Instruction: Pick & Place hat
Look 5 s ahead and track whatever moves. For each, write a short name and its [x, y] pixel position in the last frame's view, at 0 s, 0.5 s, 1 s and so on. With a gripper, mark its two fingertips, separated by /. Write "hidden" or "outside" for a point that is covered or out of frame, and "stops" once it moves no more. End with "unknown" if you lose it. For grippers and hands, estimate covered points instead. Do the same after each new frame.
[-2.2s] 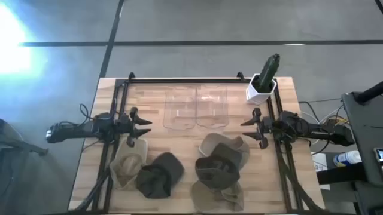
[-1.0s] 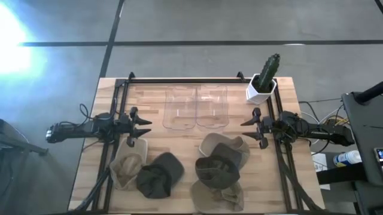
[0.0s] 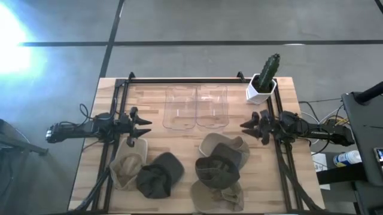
black cap: [218, 167] [218, 167] [218, 167] [218, 167] [215, 167] [206, 167] [210, 130] [212, 107] [212, 108] stops
tan cap: [225, 150] [225, 150] [225, 150] [225, 150] [222, 150] [214, 150] stops
robot's right gripper: [241, 130]/[240, 126] [241, 127]/[239, 128] [242, 147]/[243, 150] [243, 158]/[247, 161] [233, 161]/[238, 163] [221, 164]/[221, 164] [220, 136]/[220, 136] [230, 104]/[230, 104] [219, 114]/[220, 113] [214, 107]/[219, 106] [217, 116]/[223, 113]

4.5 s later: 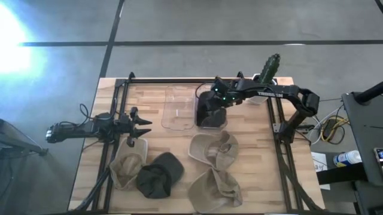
dark green cap: [159, 176] [159, 176] [159, 176] [159, 176] [159, 176] [159, 176] [162, 176] [167, 176] [182, 155] [198, 128] [211, 107]
robot's left gripper: [152, 124]/[151, 130] [151, 123]/[151, 129] [142, 113]/[139, 115] [152, 131]/[150, 131] [146, 150]/[146, 151] [143, 162]/[143, 163] [148, 173]/[149, 174] [152, 175]/[153, 177] [155, 175]/[154, 177] [158, 156]/[157, 159] [156, 153]/[156, 156]
robot's right gripper: [214, 107]/[219, 106] [217, 116]/[223, 113] [212, 135]/[215, 130] [200, 153]/[204, 151] [196, 167]/[201, 165] [181, 181]/[186, 181] [178, 175]/[182, 176] [176, 169]/[179, 168] [179, 156]/[179, 156] [216, 108]/[217, 108] [219, 105]/[220, 105]

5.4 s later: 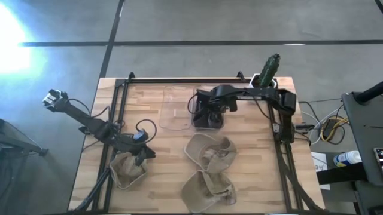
tan cap: [129, 164] [129, 164] [129, 164] [130, 165] [144, 171] [156, 175] [156, 175] [158, 173] [162, 160] [170, 114] [173, 107]
robot's left gripper: [155, 153]/[156, 156] [155, 153]/[155, 156] [142, 152]/[143, 154] [137, 150]/[139, 152] [161, 160]/[162, 162] [161, 163]/[162, 165] [150, 165]/[152, 167] [152, 164]/[153, 167] [154, 161]/[153, 164] [148, 146]/[147, 149] [154, 151]/[154, 154]
robot's right gripper: [215, 112]/[216, 112] [214, 103]/[220, 103] [206, 113]/[213, 111] [190, 146]/[197, 144] [177, 164]/[183, 162] [172, 172]/[178, 170] [169, 168]/[176, 166] [167, 164]/[167, 164] [168, 154]/[168, 154] [186, 106]/[186, 106] [186, 103]/[186, 103]

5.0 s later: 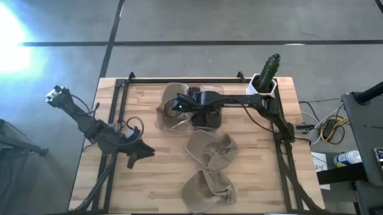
tan cap: [208, 191] [208, 191] [208, 191] [208, 191] [208, 191] [208, 191] [203, 185] [190, 169] [177, 153] [169, 132] [171, 110]
robot's left gripper: [154, 151]/[154, 154] [155, 151]/[155, 153] [155, 151]/[155, 153] [158, 154]/[158, 157] [159, 159]/[160, 162] [160, 160]/[160, 163] [160, 159]/[161, 161] [160, 159]/[161, 161] [160, 161]/[161, 163] [160, 154]/[160, 157] [160, 152]/[160, 155]
robot's right gripper: [187, 104]/[187, 104] [186, 111]/[189, 111] [178, 124]/[184, 120] [197, 170]/[200, 164] [193, 183]/[193, 175] [194, 181]/[192, 174] [197, 185]/[195, 178] [199, 185]/[198, 179] [189, 172]/[189, 172] [184, 103]/[184, 103] [180, 110]/[180, 110]

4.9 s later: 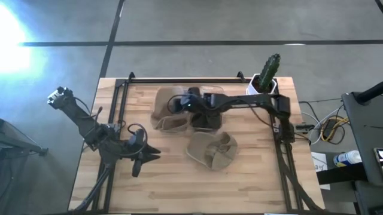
tan cap: [212, 150] [212, 150] [212, 150] [212, 150] [212, 150] [212, 150] [213, 148] [207, 156] [193, 167] [188, 170] [184, 163]
robot's left gripper: [160, 152]/[160, 156] [160, 151]/[160, 155] [159, 150]/[160, 154] [159, 150]/[159, 153] [159, 150]/[159, 153] [158, 151]/[159, 154] [158, 151]/[159, 154] [158, 151]/[159, 154] [160, 158]/[160, 161] [160, 165]/[159, 169] [163, 166]/[163, 166]
robot's right gripper: [181, 104]/[181, 104] [184, 109]/[185, 108] [183, 103]/[189, 100] [182, 142]/[185, 136] [190, 174]/[191, 167] [195, 167]/[197, 161] [195, 156]/[197, 151] [191, 164]/[191, 164] [182, 168]/[182, 168] [179, 166]/[179, 166] [176, 163]/[176, 163]

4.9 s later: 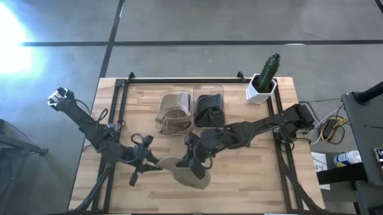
tan cap: [175, 113] [175, 113] [175, 113] [175, 115] [177, 121] [177, 124] [178, 127] stops
tan cap: [186, 171] [177, 132] [167, 94] [176, 107] [180, 117] [181, 121] [181, 125] [181, 126] [180, 128] [178, 130] [175, 128]
clear plastic container: [175, 113] [175, 113] [175, 113] [175, 115] [177, 119] [177, 122] [178, 125] [178, 126] stops
robot's left gripper: [163, 166]/[162, 169] [162, 155]/[162, 155] [154, 111]/[154, 111] [170, 117]/[170, 118] [172, 136]/[173, 136] [174, 139]/[174, 139] [169, 139]/[171, 145] [167, 129]/[170, 135] [167, 137]/[169, 143] [160, 126]/[163, 131] [164, 136]/[167, 141]
robot's right gripper: [176, 164]/[176, 164] [189, 155]/[191, 151] [203, 131]/[207, 124] [202, 134]/[207, 128] [202, 135]/[206, 129] [202, 135]/[207, 129] [202, 135]/[207, 128] [199, 139]/[203, 133] [194, 143]/[199, 137] [198, 145]/[203, 140] [187, 133]/[193, 129]

